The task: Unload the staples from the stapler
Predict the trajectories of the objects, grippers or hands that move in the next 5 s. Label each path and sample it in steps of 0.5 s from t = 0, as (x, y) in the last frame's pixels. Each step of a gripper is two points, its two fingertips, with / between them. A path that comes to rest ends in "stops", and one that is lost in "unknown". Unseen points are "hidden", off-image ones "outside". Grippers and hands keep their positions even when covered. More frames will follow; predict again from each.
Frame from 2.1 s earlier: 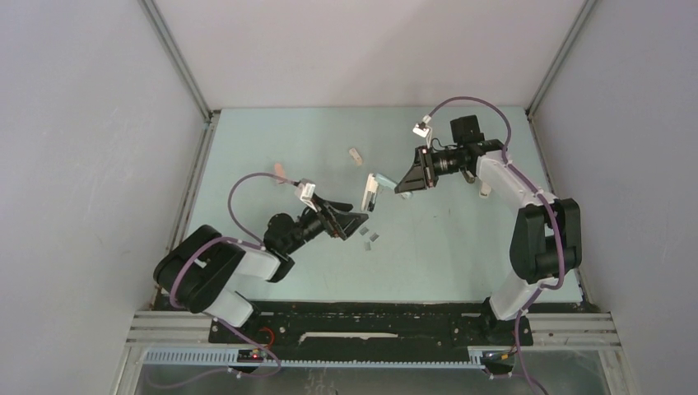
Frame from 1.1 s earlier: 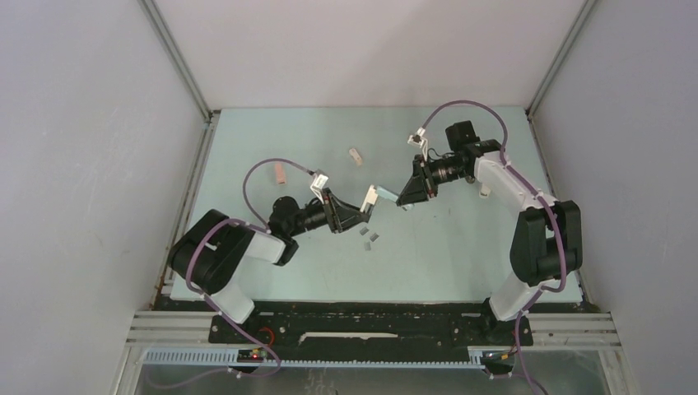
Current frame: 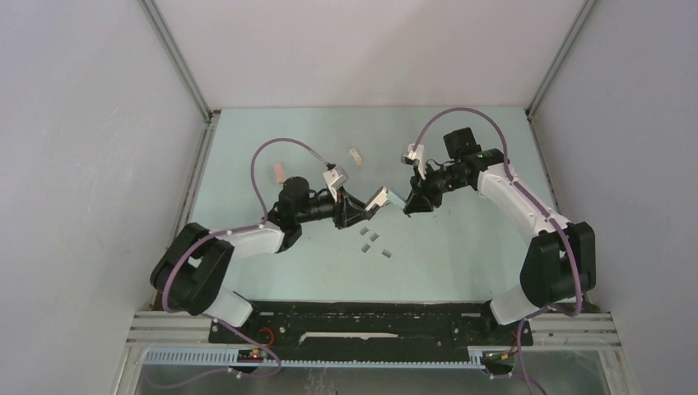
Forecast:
light blue and white stapler: (387, 201) (391, 212) (408, 199) (428, 180) (439, 171) (443, 167) stops
robot's left gripper: (368, 208)/(371, 213) (371, 209)/(379, 223) (317, 197)/(338, 210) (287, 208)/(315, 212) (278, 214)/(307, 214) (282, 218)/(311, 219) (282, 218)/(311, 219) (282, 218)/(311, 220) (280, 215)/(309, 216) (275, 218)/(304, 217) (283, 207)/(312, 207)
robot's right gripper: (404, 210)/(405, 205) (396, 218)/(396, 215) (414, 204)/(416, 201) (436, 187)/(441, 184) (440, 166)/(446, 164) (447, 170)/(453, 168) (449, 170)/(458, 168) (442, 169)/(463, 163) (426, 176)/(442, 163) (412, 200)/(419, 184) (408, 203)/(414, 187)

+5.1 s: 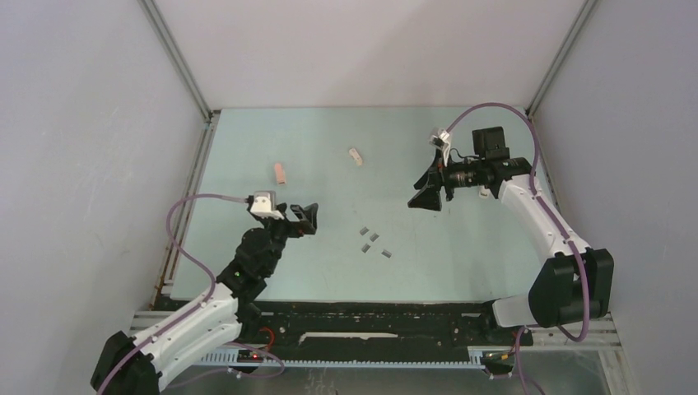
small white staple box: hidden (276, 229) (276, 229) (276, 229) (276, 229) (276, 229) (276, 229) (278, 228) (280, 226) (290, 229) (306, 235)
robot's left gripper: (286, 203)/(315, 203) (300, 179)/(324, 174) (310, 174)/(329, 169) (272, 206)/(289, 196) (257, 220)/(267, 211) (260, 223)/(266, 217) (263, 233)/(267, 229) (265, 233)/(269, 230) (271, 229)/(271, 229) (285, 227)/(285, 227) (307, 236)/(307, 236)

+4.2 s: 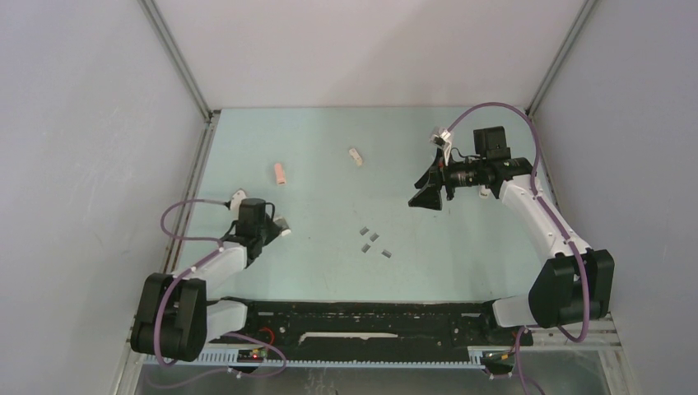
small white staple box: (281, 226) (298, 232) (314, 237) (329, 243) (340, 244) stops
robot's left gripper: (275, 227)/(275, 227) (296, 232)/(296, 232) (313, 238)/(313, 238) (327, 242)/(327, 242) (341, 240)/(341, 240) (338, 236)/(341, 238) (311, 228)/(324, 231) (323, 252)/(323, 252) (331, 259)/(331, 259) (327, 245)/(327, 245) (314, 229)/(317, 228)
robot's right gripper: (409, 202)/(415, 186) (409, 202)/(415, 186) (410, 202)/(415, 186) (410, 202)/(415, 185) (410, 202)/(415, 186) (410, 202)/(415, 186) (401, 220)/(405, 200) (400, 223)/(403, 201) (400, 222)/(403, 201) (400, 222)/(404, 200) (390, 231)/(393, 209)

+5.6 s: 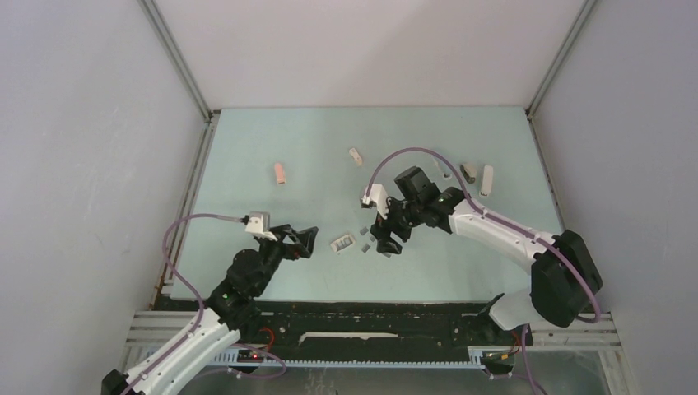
short silver staple strip: (386, 253) (386, 253) (386, 253) (386, 253) (386, 253) (386, 253) (386, 253) (385, 246) (385, 231) (388, 224) (390, 220)
robot's left gripper: (290, 225)/(315, 227) (287, 227)/(313, 228) (288, 225)/(314, 226) (288, 225)/(314, 226) (288, 226)/(314, 227) (288, 226)/(314, 227) (289, 225)/(314, 226) (307, 218)/(326, 224) (333, 224)/(346, 233) (342, 226)/(351, 233) (349, 231)/(357, 238)
robot's right gripper: (378, 250)/(383, 229) (377, 252)/(384, 233) (379, 248)/(384, 236) (380, 247)/(383, 241) (384, 250)/(386, 247) (386, 252)/(387, 250) (385, 251)/(385, 251) (387, 243)/(387, 243) (385, 226)/(385, 226) (387, 221)/(387, 221) (389, 218)/(389, 218)

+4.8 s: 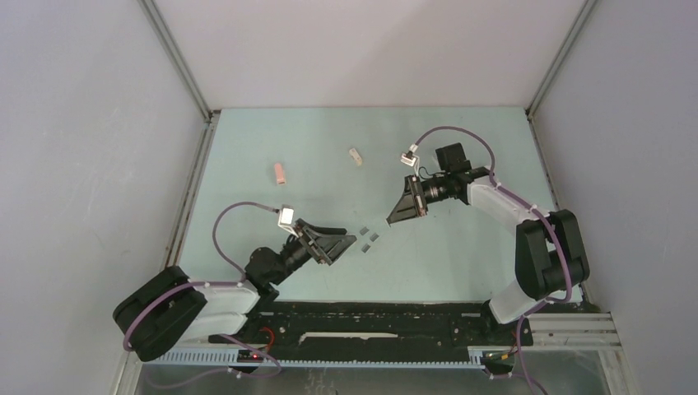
short silver staple strip: (388, 223) (393, 216) (393, 213) (394, 212) stops
robot's left gripper: (346, 229)/(355, 236) (357, 227)/(364, 234) (360, 227)/(367, 233) (362, 228)/(369, 233) (364, 227)/(370, 232) (365, 226)/(370, 230) (375, 218)/(380, 220) (378, 219)/(381, 218) stops
robot's right gripper: (388, 220)/(388, 220) (394, 213)/(394, 213) (395, 210)/(395, 210) stops

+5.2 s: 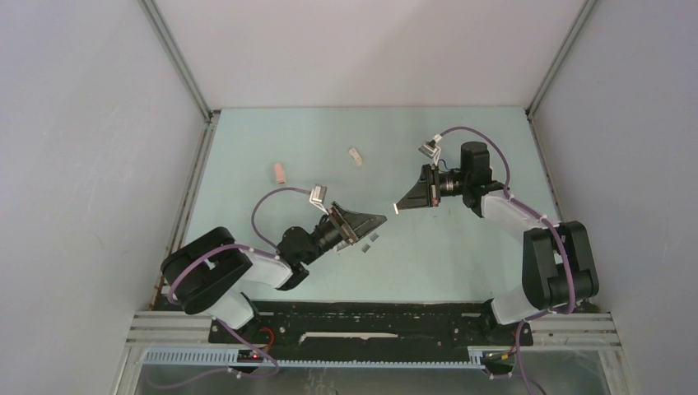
short silver staple strip: (396, 207) (396, 207) (397, 207) (397, 207) (398, 198) (397, 193) (392, 196) stops
robot's left gripper: (383, 219)/(385, 217) (383, 219)/(385, 217) (383, 219)/(385, 217) (384, 219)/(386, 217) (382, 215)/(383, 214) (381, 211)/(382, 210) (392, 199)/(392, 198) stops
robot's right gripper: (397, 205)/(397, 205) (397, 205)/(397, 205) (397, 205)/(397, 205) (397, 204)/(397, 204) (399, 195)/(399, 195) (397, 191)/(397, 191) (391, 196)/(391, 196) stops

